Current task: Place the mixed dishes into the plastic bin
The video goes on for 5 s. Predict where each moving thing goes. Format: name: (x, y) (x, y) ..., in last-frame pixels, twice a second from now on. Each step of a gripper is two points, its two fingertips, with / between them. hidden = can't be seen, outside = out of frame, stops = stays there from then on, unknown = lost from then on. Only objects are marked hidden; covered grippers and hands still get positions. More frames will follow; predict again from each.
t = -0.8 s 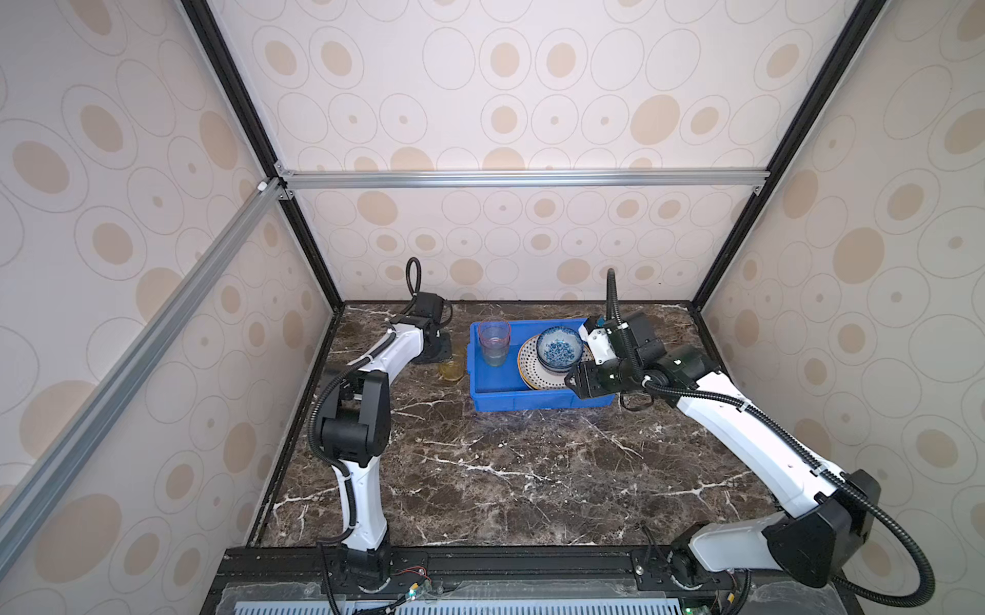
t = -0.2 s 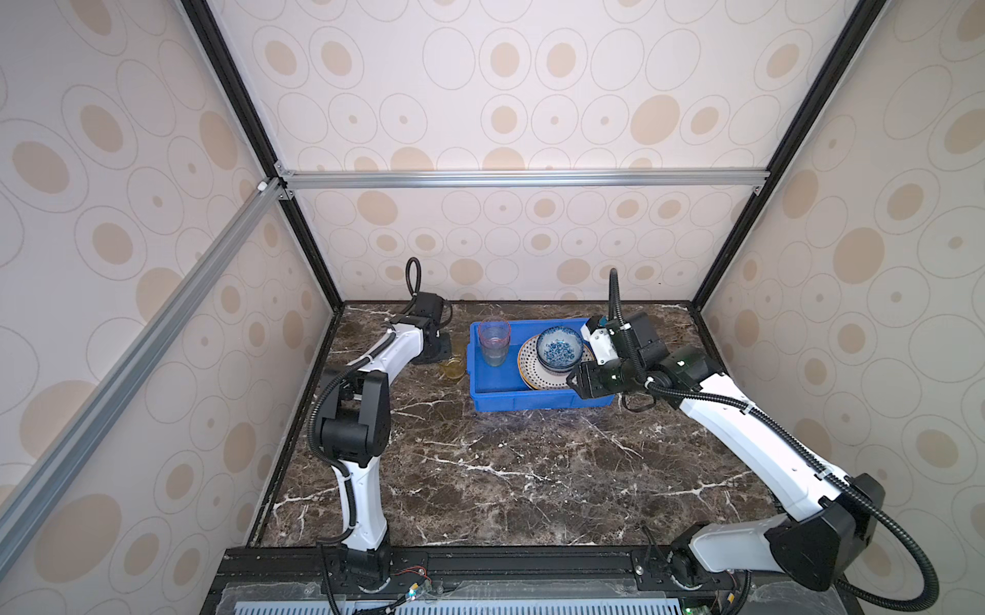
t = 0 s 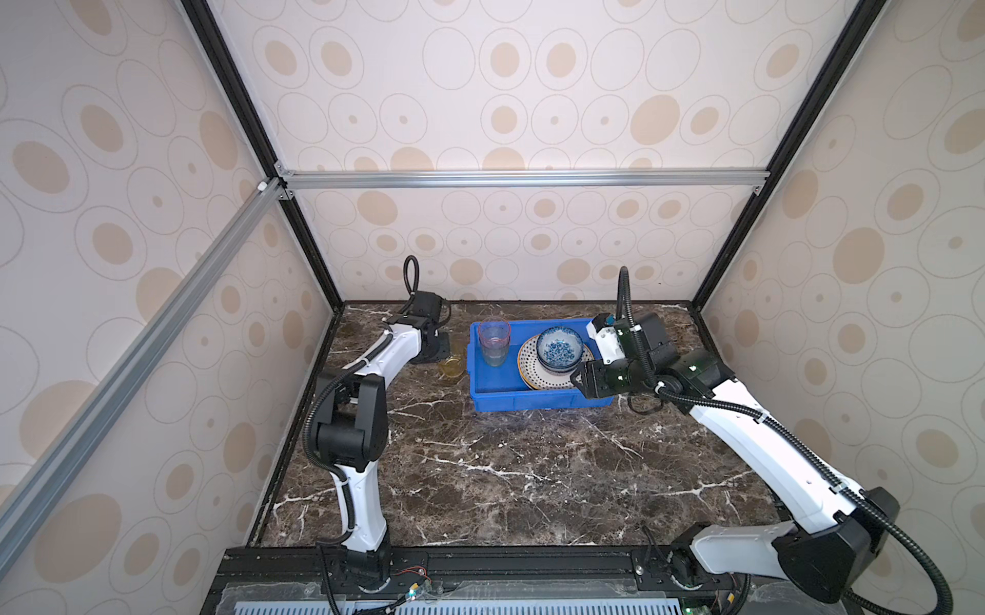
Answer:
yellow translucent cup: (449, 369) (445, 362) (449, 342) (464, 321) (478, 317) (491, 315) (496, 317) (498, 319) (496, 323) (493, 327) (491, 331)
robot's left gripper: (433, 355)/(434, 355) (429, 346)/(430, 346) (428, 339)/(430, 339) (442, 320)/(443, 320) (454, 311)/(455, 311) (470, 314)/(471, 314) (475, 316)/(476, 316) (480, 316)/(481, 316) (479, 321)/(480, 321) stops
robot's right gripper: (572, 379)/(595, 375) (574, 382)/(597, 378) (576, 381)/(599, 376) (579, 378)/(603, 373) (583, 378)/(608, 373) (584, 378)/(609, 373) stops

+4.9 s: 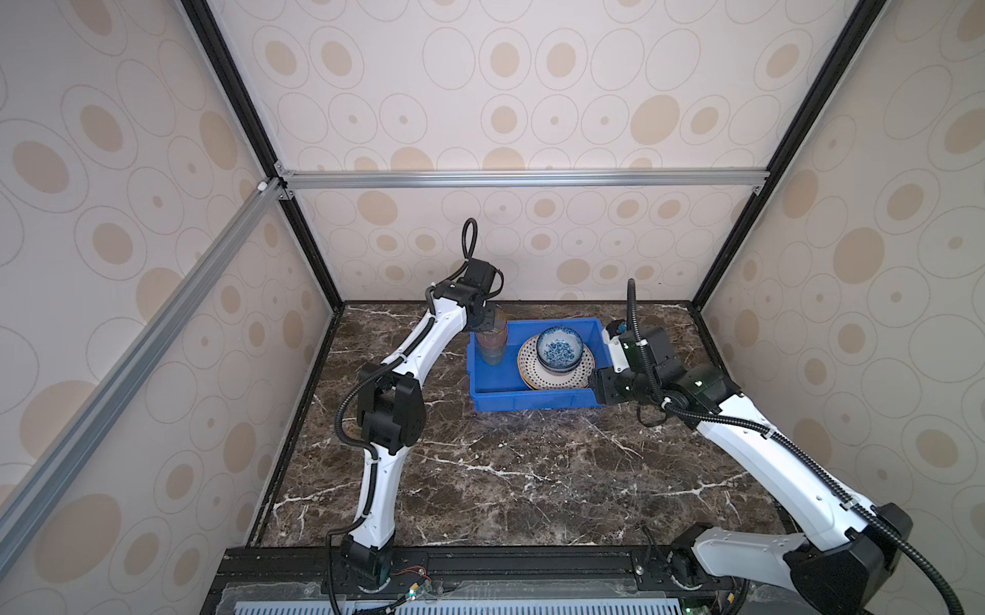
robot's left gripper: (475, 323)/(480, 323) (473, 322)/(482, 323) (459, 309)/(470, 309) (434, 324)/(445, 324) (398, 348)/(409, 348) (386, 365)/(399, 364) (378, 377)/(396, 375) (380, 378)/(399, 376) (378, 390)/(399, 388) (373, 383)/(400, 380) (367, 387)/(406, 382)
robot's right gripper: (590, 381)/(616, 375) (592, 380)/(619, 374) (598, 376)/(626, 371) (619, 362)/(649, 362) (646, 370)/(680, 377) (663, 387)/(695, 400) (659, 387)/(691, 399) (656, 384)/(687, 395) (631, 384)/(668, 388) stops

